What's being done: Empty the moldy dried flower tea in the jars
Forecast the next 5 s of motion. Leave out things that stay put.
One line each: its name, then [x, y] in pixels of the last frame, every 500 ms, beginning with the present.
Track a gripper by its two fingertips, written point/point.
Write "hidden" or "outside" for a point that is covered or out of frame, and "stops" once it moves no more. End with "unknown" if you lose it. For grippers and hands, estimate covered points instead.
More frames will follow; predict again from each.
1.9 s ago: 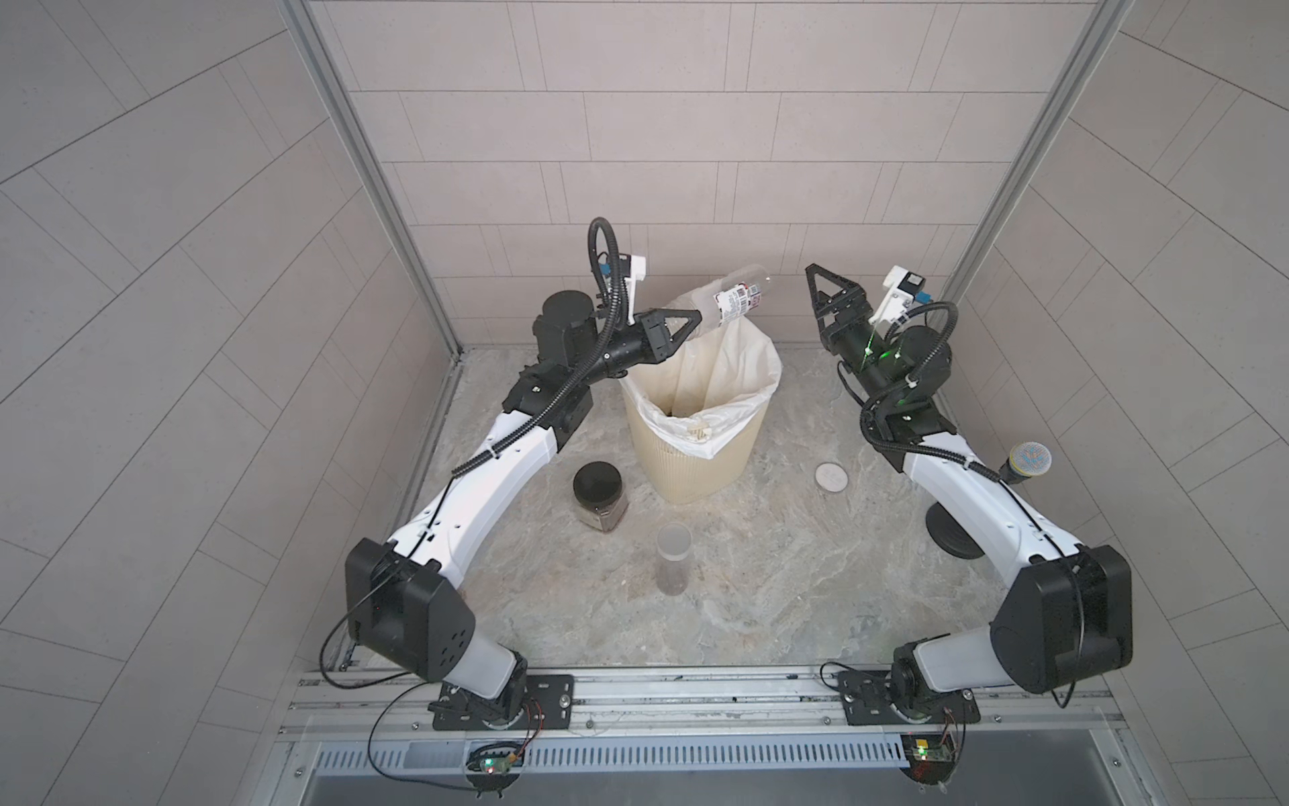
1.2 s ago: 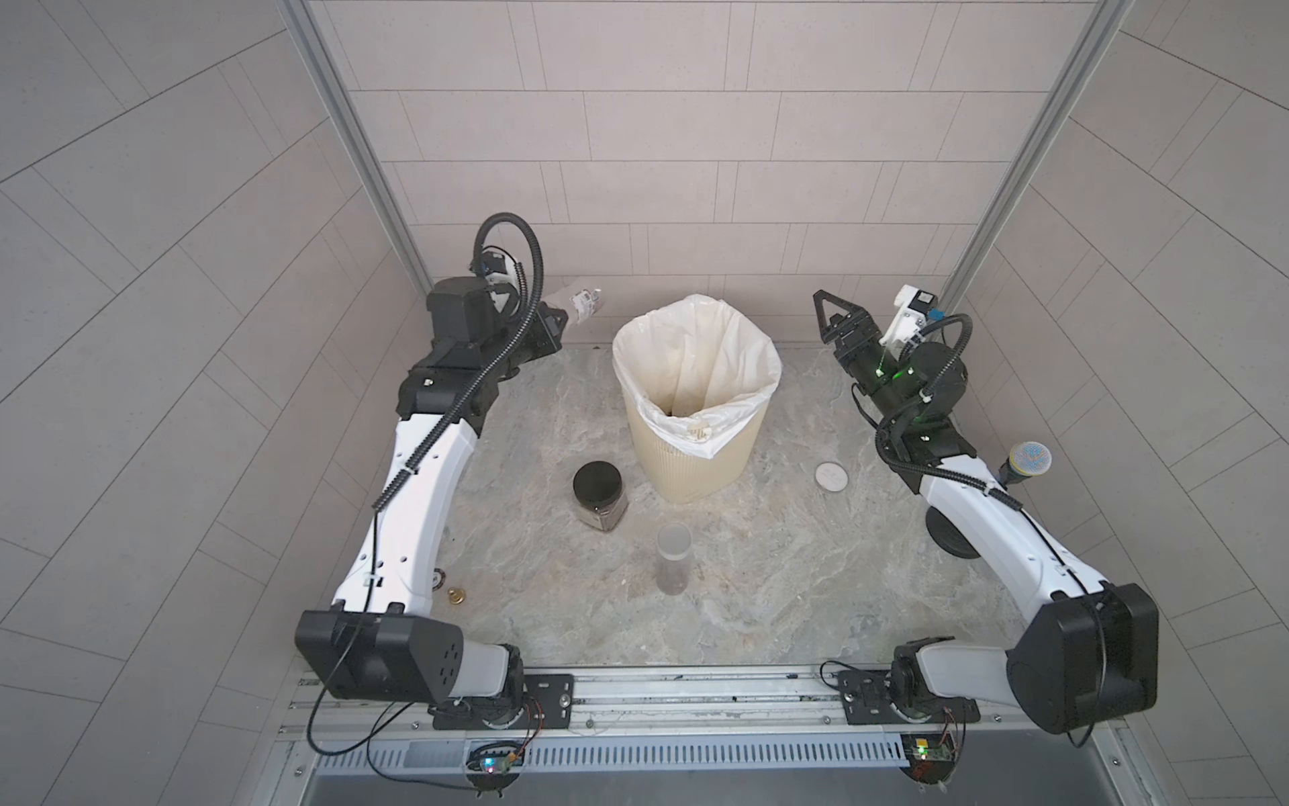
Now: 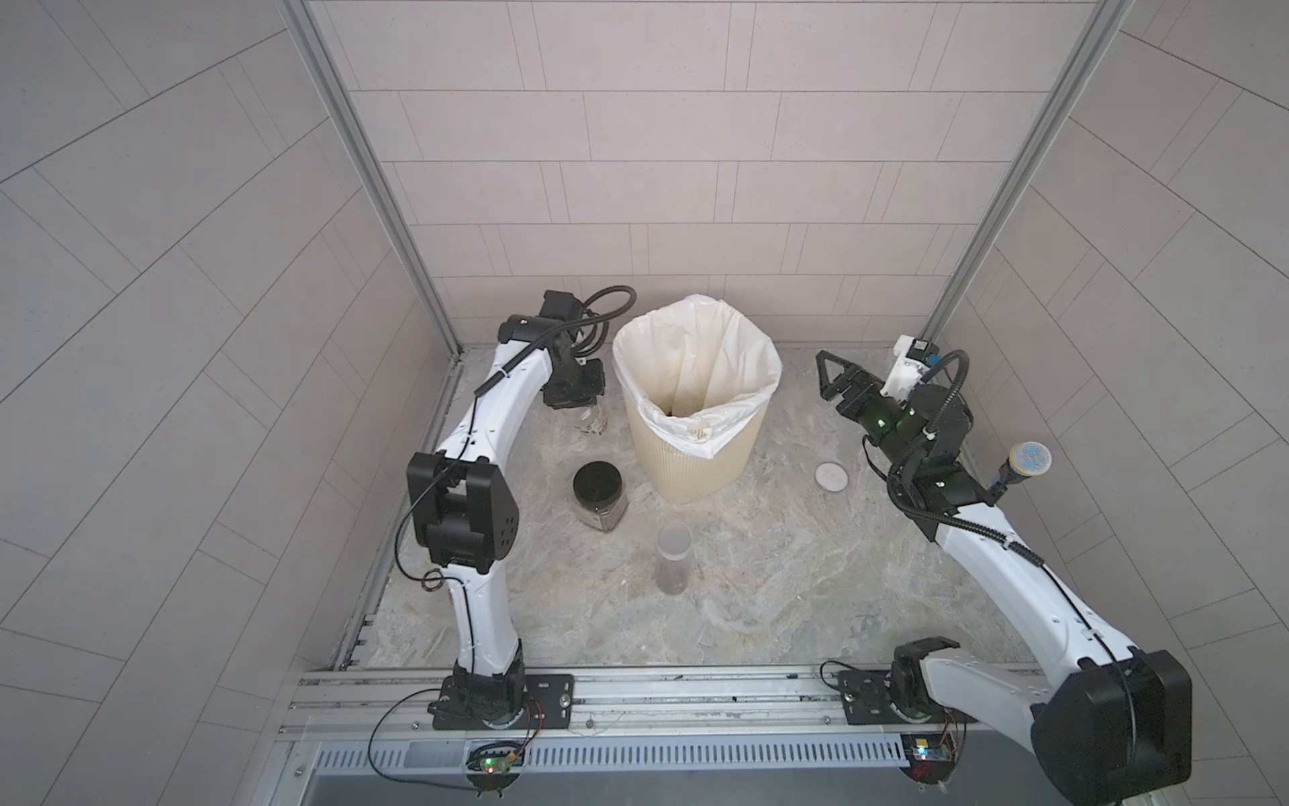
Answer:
tall clear jar of red flower tea: [673, 558] [673, 558] [673, 558] [673, 558] [673, 558] [673, 558] [673, 558] [673, 558] [673, 558] [681, 542] [692, 521]
clear jar lid: [673, 538] [673, 538] [673, 538] [673, 538] [673, 538] [673, 538] [673, 538] [673, 538] [673, 538] [686, 520] [705, 495]
left gripper: [602, 395]/[576, 395] [594, 401]/[564, 401] [598, 401]/[558, 401] [598, 388]/[558, 390] [591, 379]/[549, 383] [581, 413]/[568, 388] [603, 436]/[591, 415] [607, 442]/[594, 423] [609, 448]/[596, 429] [636, 461]/[619, 441] [670, 476]/[651, 454]
right gripper: [818, 353]/[824, 391] [816, 357]/[822, 397] [814, 357]/[820, 397] [814, 360]/[820, 400] [814, 364]/[818, 403] [797, 399]/[808, 437] [749, 493]/[783, 531] [708, 524]/[746, 556] [669, 551]/[707, 575] [677, 537]/[709, 551] [703, 507]/[725, 510]

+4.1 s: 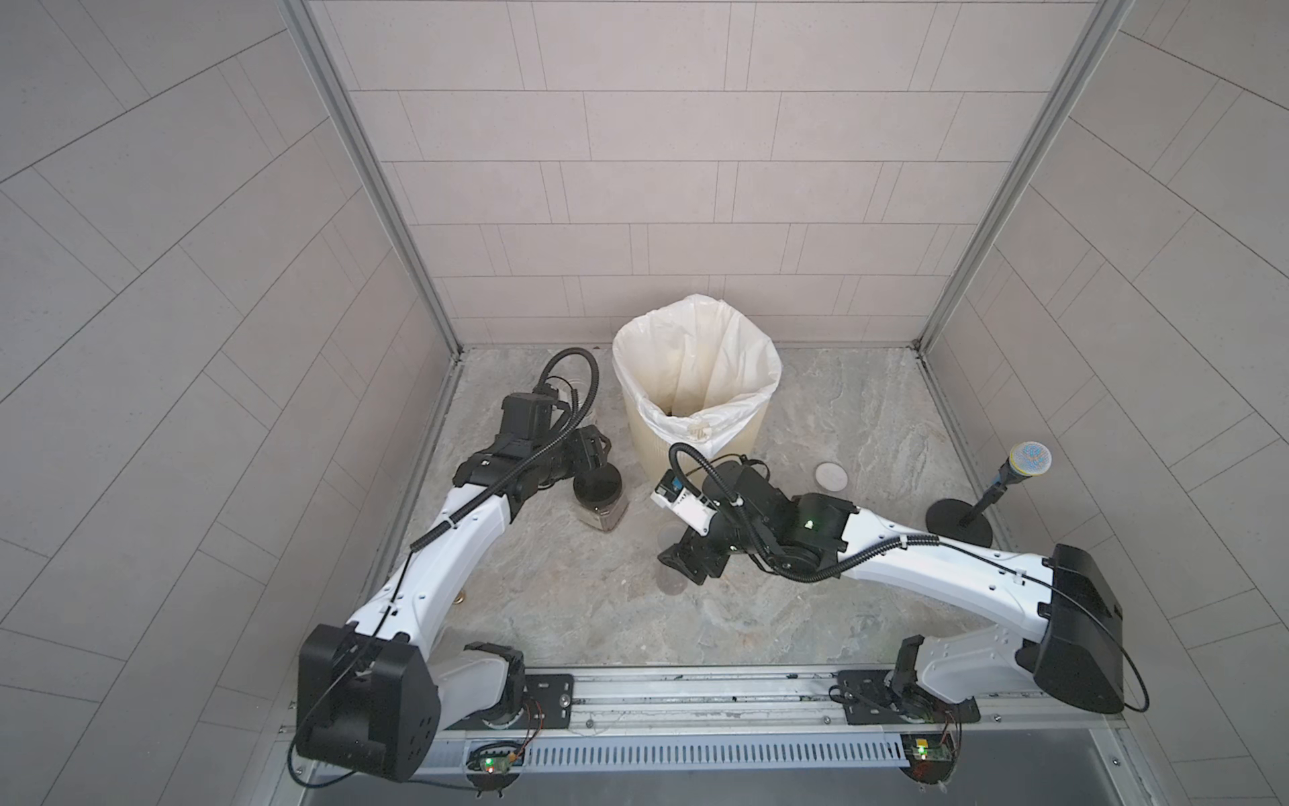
tall clear jar of red flower tea: [673, 558] [684, 537] [695, 515] [703, 502] [705, 504] [711, 490] stops
clear jar lid: [673, 538] [691, 513] [710, 488] [725, 469] [733, 467] [740, 452] stops
left gripper: [610, 449]/[596, 431] [645, 465]/[628, 444] [680, 480]/[660, 458] [715, 506]/[697, 478] [742, 517]/[726, 484] [749, 499]/[735, 472] [749, 482]/[733, 457] [750, 484]/[733, 457] [751, 484]/[733, 457] [748, 489]/[734, 462] [743, 499]/[734, 471]
right gripper: [659, 558]/[697, 580] [684, 529]/[713, 540] [710, 499]/[729, 499] [731, 474]/[743, 465] [739, 467]/[756, 457] [747, 451]/[770, 434] [755, 433]/[771, 415] [750, 430]/[767, 416] [748, 433]/[767, 419] [748, 437]/[765, 420] [752, 451]/[759, 423]

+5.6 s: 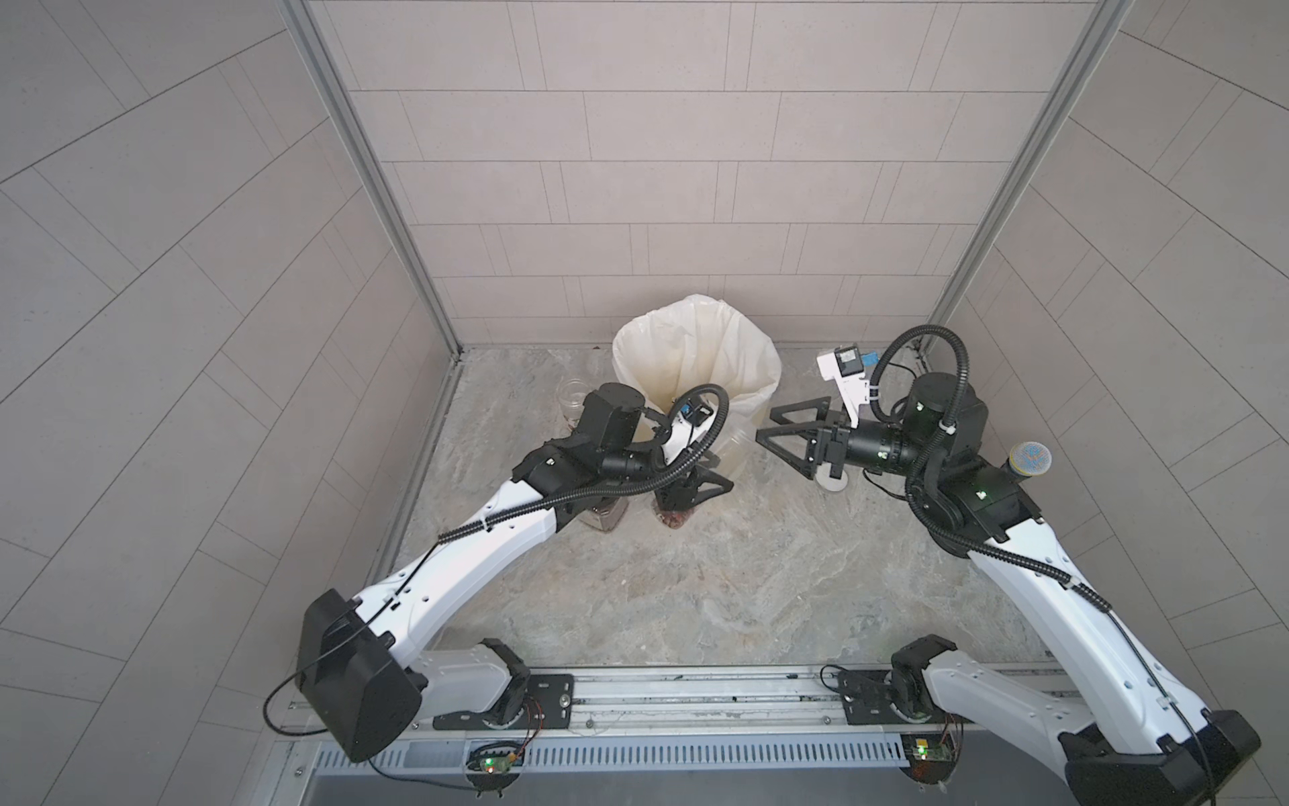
tall clear jar of red flower tea: [703, 480] [696, 482] [692, 493] [687, 516] [688, 508] stops
clear jar lid: [739, 443] [736, 447] [733, 459] [735, 486] [737, 484] [732, 474] [731, 473] [735, 480] stops
left gripper: [733, 486]/[719, 459] [726, 490]/[710, 465] [723, 506]/[709, 477] [719, 542]/[707, 506] [721, 528]/[707, 495] [718, 513]/[704, 482] [716, 511]/[702, 479] [715, 520]/[704, 484] stops
right gripper: [755, 437]/[769, 411] [741, 445]/[753, 436] [737, 462]/[748, 447] [747, 510]/[753, 476] [749, 526]/[758, 474] [738, 494]/[749, 465] [731, 476]/[742, 462] [736, 494]/[746, 467] [742, 518]/[751, 470] [744, 516]/[746, 463] [735, 501]/[739, 461]

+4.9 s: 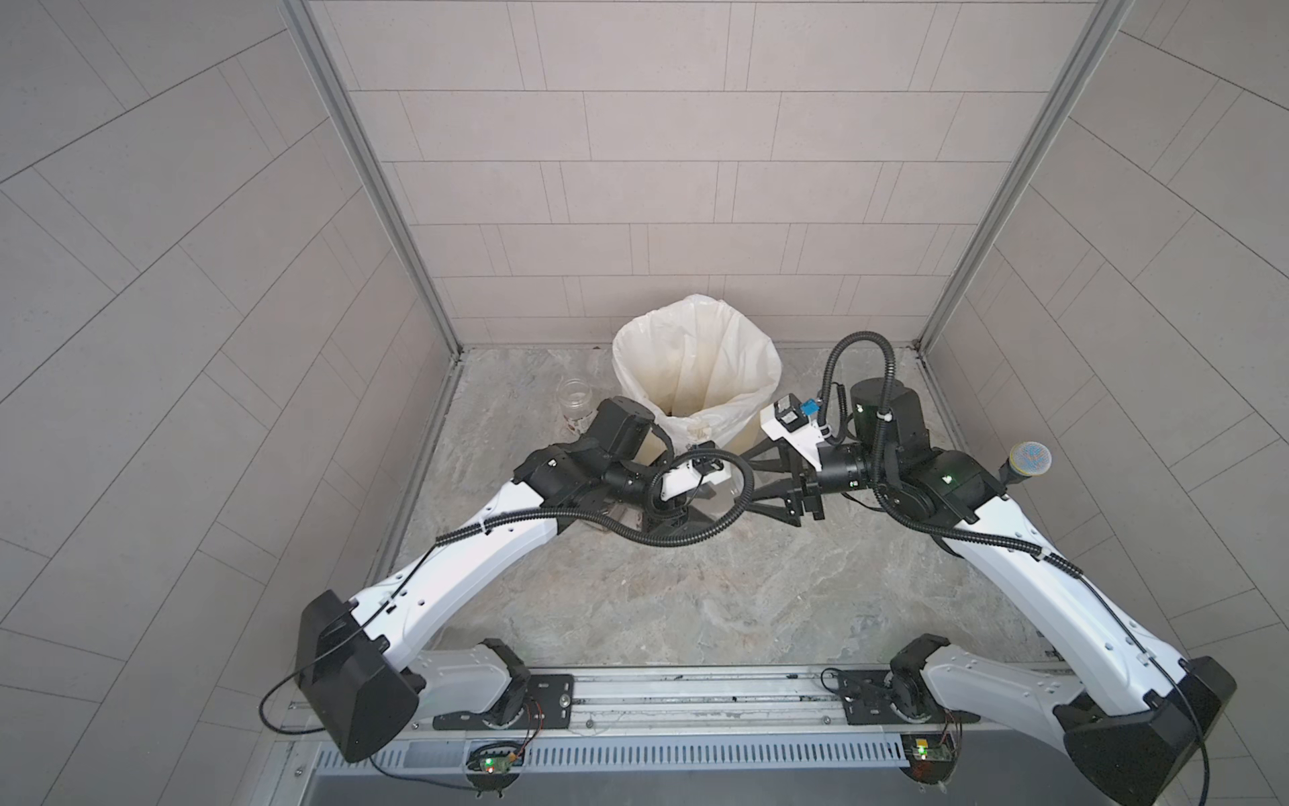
tall clear jar of red flower tea: [685, 502] [685, 504] [680, 499] [677, 493] [679, 489] [679, 488] [685, 484] [712, 445] [737, 400] [744, 367] [745, 361]
clear jar lid: [737, 484] [737, 480] [751, 449] [795, 423] [815, 471] [802, 510] hidden hidden hidden hidden hidden
left gripper: [717, 524]/[707, 490] [717, 526]/[707, 490] [712, 517]/[703, 484] [708, 505]/[698, 475] [713, 503]/[701, 473] [715, 502]/[701, 472] [718, 497]/[704, 468] [744, 454]/[728, 429] [770, 406]/[751, 385] [778, 373]/[758, 355] [778, 368]/[758, 349]
right gripper: [735, 502]/[739, 461] [737, 494]/[739, 459] [750, 461]/[755, 433] [791, 426]/[807, 416] [811, 464]/[819, 478] [800, 508]/[804, 490] [791, 496]/[795, 476] [803, 435]/[819, 421] [809, 368]/[832, 359] [786, 320]/[793, 308] [761, 323]/[770, 313]

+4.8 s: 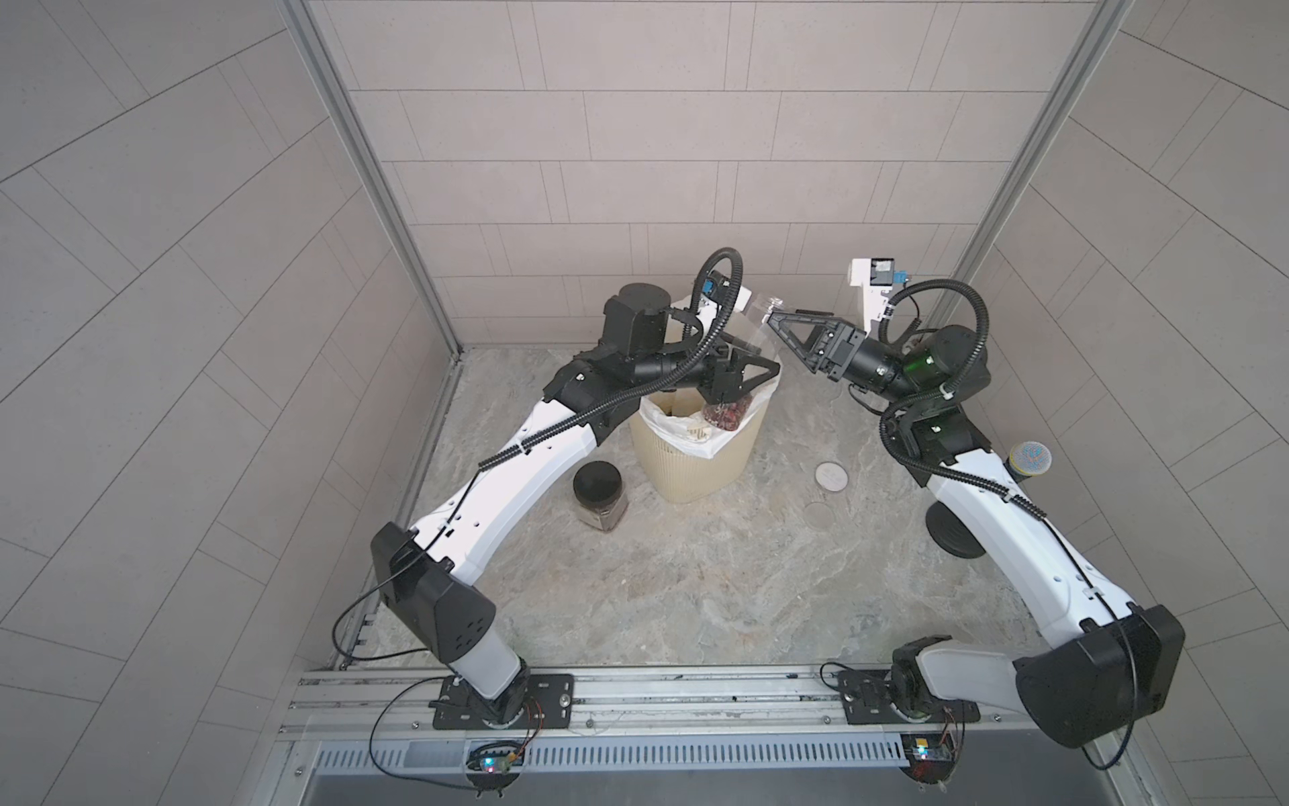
tall clear jar of red flower tea: [745, 361] [744, 361] [757, 349] [786, 321] [793, 314] [782, 324] [771, 334] [760, 341] [755, 344] [761, 337] [768, 325]
left gripper: [779, 369]/[759, 349] [777, 367]/[756, 349] [760, 351]/[736, 333] [724, 325]/[698, 312] [711, 314]/[688, 305] [719, 313]/[700, 306] [725, 321]/[710, 312] [729, 340]/[715, 326] [726, 345]/[712, 331] [719, 340]/[706, 329] [716, 328]/[704, 319]
right gripper: [767, 320]/[775, 310] [751, 328]/[761, 318] [755, 315]/[767, 307] [771, 291]/[797, 283] [770, 302]/[800, 282] [758, 336]/[781, 298] [749, 361]/[767, 310] [742, 370]/[761, 315] [739, 381]/[758, 311] [742, 379]/[772, 311] [768, 352]/[795, 347]

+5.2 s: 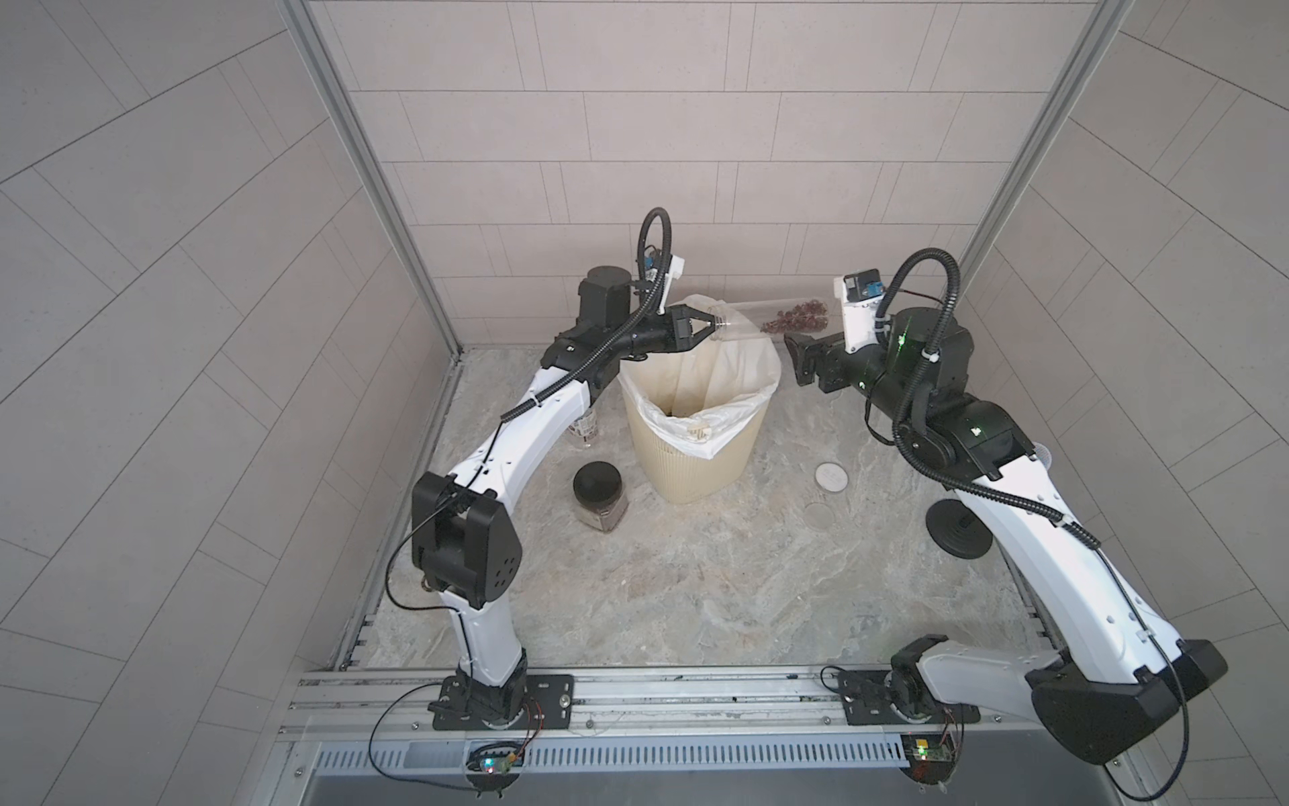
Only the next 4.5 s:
tall clear jar of red flower tea: [769, 320] [765, 312] [763, 314] [761, 312] [763, 308] [761, 322] [754, 339] [746, 343] [740, 330] [745, 320]
left gripper: [717, 322]/[705, 314] [717, 314]/[705, 310] [718, 320]/[706, 313] [719, 322]/[707, 314] [723, 318]/[711, 312] [705, 326]/[685, 316] [670, 338]/[651, 330] [648, 346]/[629, 340] stops
right gripper: [783, 337]/[804, 371] [787, 316]/[804, 353] [784, 293]/[794, 326] [781, 280]/[783, 316] [781, 274]/[783, 314] [775, 290]/[781, 324] [745, 310]/[764, 338] [721, 318]/[749, 340] [711, 306]/[743, 325] [719, 296]/[749, 318]

